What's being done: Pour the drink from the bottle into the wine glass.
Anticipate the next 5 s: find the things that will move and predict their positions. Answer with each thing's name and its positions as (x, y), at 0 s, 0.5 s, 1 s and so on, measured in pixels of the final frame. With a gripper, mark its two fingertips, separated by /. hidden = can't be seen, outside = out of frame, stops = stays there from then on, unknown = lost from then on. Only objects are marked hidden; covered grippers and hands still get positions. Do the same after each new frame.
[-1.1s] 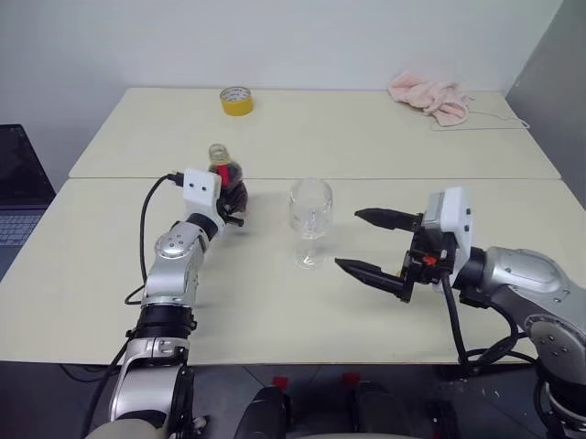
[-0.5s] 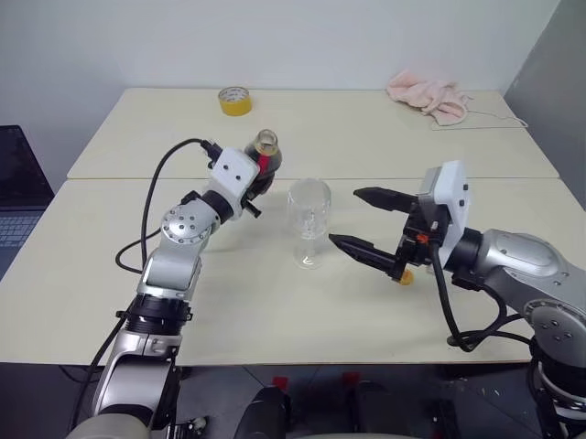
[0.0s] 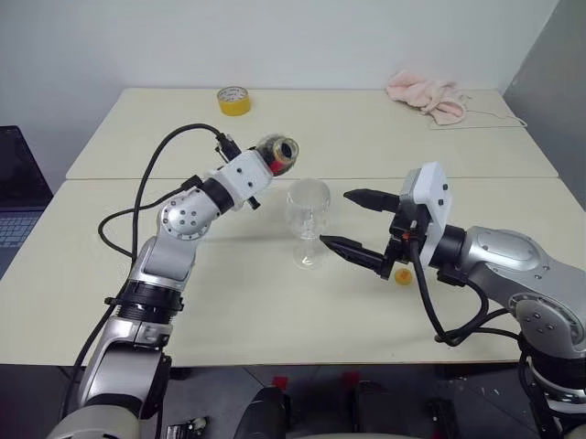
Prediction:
plastic bottle of dark drink: (272, 155) (270, 154) (271, 150) (273, 146) (275, 149) (278, 146) (277, 143) (275, 140) (274, 138) stops
left gripper: (259, 142)/(277, 164) (265, 136)/(272, 161) (270, 132)/(270, 158) (276, 128)/(268, 155) (279, 133)/(270, 159) (284, 129)/(271, 154) (283, 125)/(269, 150) (281, 120)/(267, 146) (279, 116)/(266, 143) (275, 116)/(263, 143) (274, 116)/(262, 142)

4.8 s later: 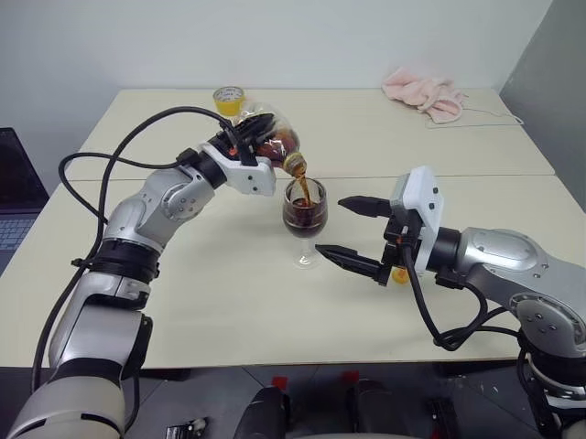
plastic bottle of dark drink: (270, 135) (272, 137) (274, 139) (274, 140) (274, 143) (267, 142) (243, 147) (210, 175) (202, 185) stops
left gripper: (274, 115)/(262, 142) (275, 117)/(263, 143) (278, 118)/(266, 145) (278, 119)/(266, 146) (279, 123)/(267, 149) (265, 126)/(266, 151) (230, 137)/(252, 155) (198, 170)/(224, 177) (190, 182)/(217, 186) (189, 187)/(220, 189) (184, 192)/(229, 195)

